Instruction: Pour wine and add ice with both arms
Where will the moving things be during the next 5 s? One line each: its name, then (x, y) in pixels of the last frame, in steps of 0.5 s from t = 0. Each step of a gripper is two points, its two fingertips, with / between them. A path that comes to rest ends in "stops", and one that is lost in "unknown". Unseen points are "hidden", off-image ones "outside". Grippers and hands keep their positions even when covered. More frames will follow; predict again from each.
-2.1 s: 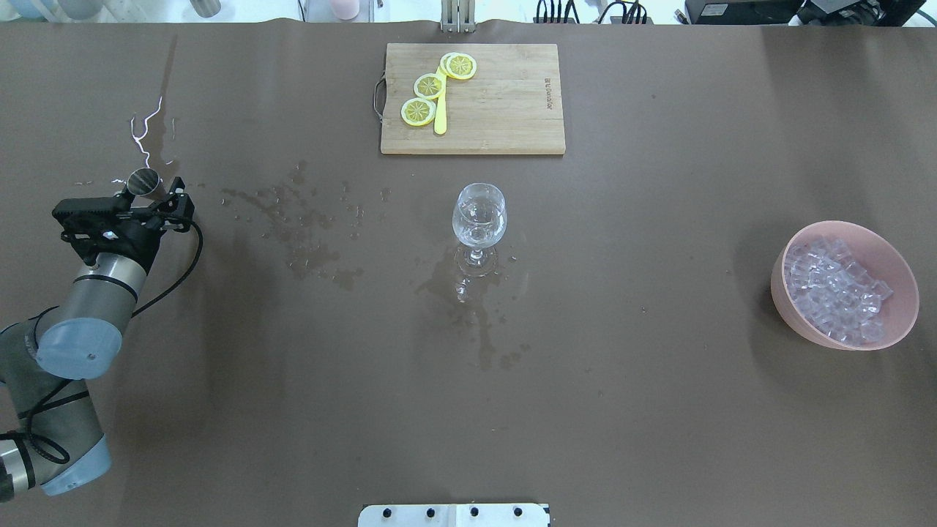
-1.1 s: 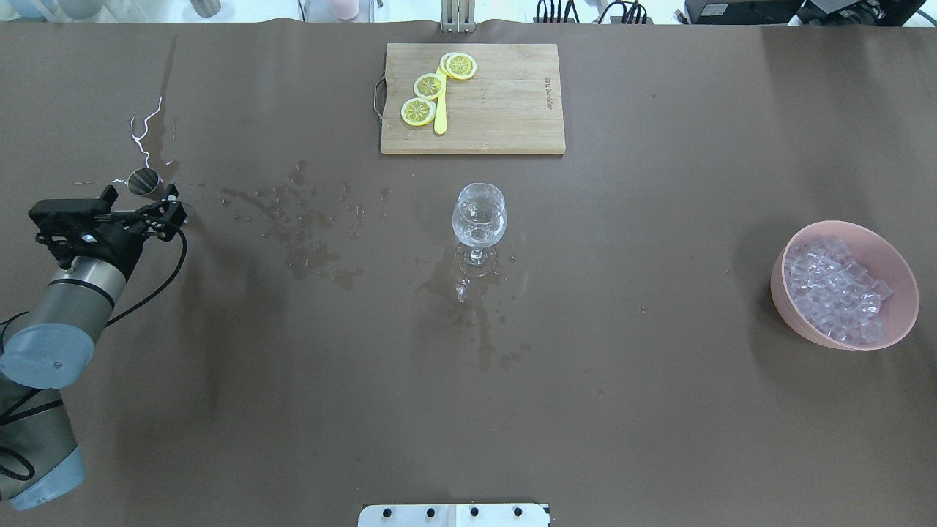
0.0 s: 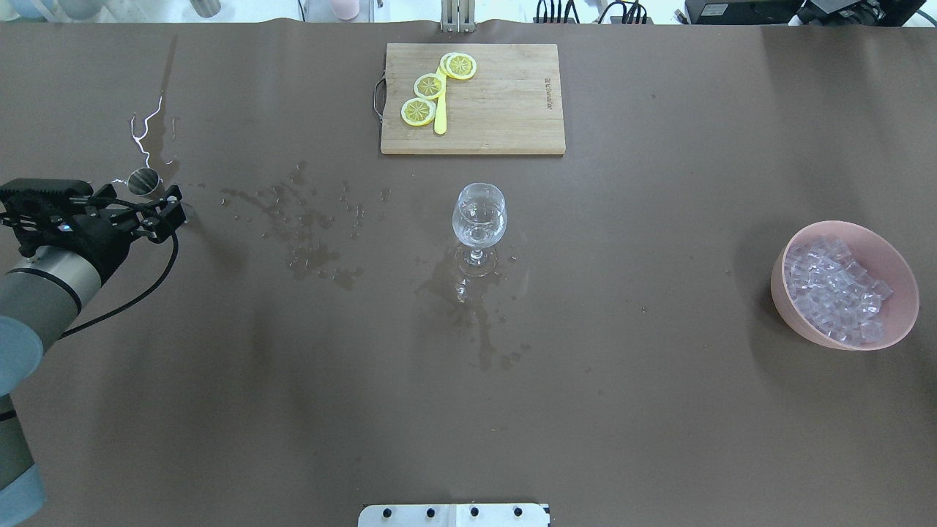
robot's left gripper: (137, 185)/(193, 187) (107, 164)/(164, 165) (41, 156)/(99, 156) (11, 148)/(71, 148) (6, 151)/(68, 150) (6, 143)/(64, 137) outside/(55, 123) outside/(54, 122) (1, 126)/(60, 114) stops
robot's right gripper: outside outside (874, 203)/(935, 197) (845, 230)/(903, 218) (833, 256)/(886, 239) (824, 265)/(876, 247) (813, 273)/(864, 256) (809, 280)/(856, 263) (812, 281)/(852, 267) (817, 283)/(856, 269) (822, 283)/(851, 272)

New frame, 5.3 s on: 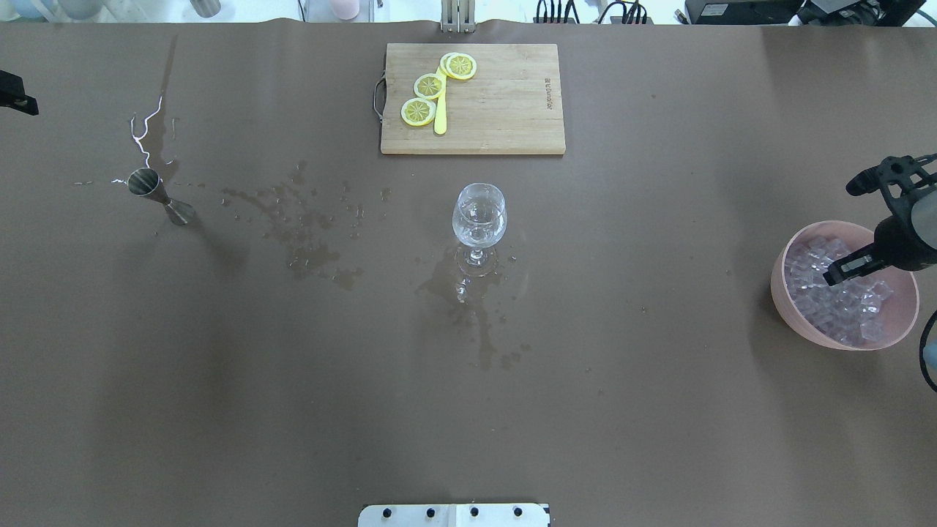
clear ice cube: (830, 283) (835, 267) (821, 239) (730, 211) (640, 182) (563, 183) (512, 190) (489, 194) (482, 209) (479, 223) (479, 224)
robot's left gripper: (4, 124)/(62, 112) outside/(57, 101) outside/(17, 97) outside outside outside outside outside outside outside outside
robot's right gripper: (829, 279)/(843, 274) (833, 262)/(846, 258) (820, 232)/(833, 228) (759, 179)/(772, 178) (639, 153)/(653, 156) (544, 176)/(559, 180) (501, 182)/(517, 187) (479, 184)/(494, 188) (474, 193)/(490, 196) (477, 182)/(533, 190) (602, 167)/(660, 160)

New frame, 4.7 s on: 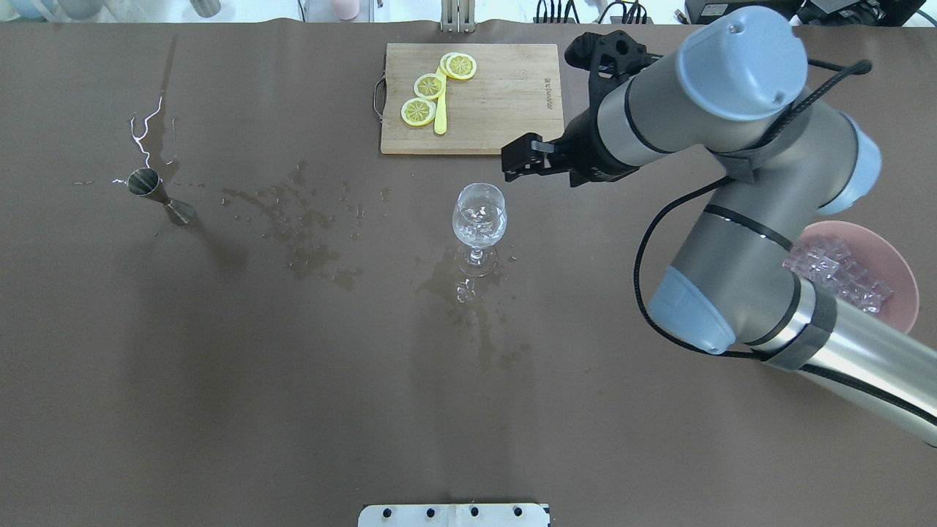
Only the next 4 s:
robot's right gripper: (506, 176)/(564, 181) (658, 164)/(715, 154) (849, 181)/(906, 166) (927, 207)/outside outside outside outside outside outside

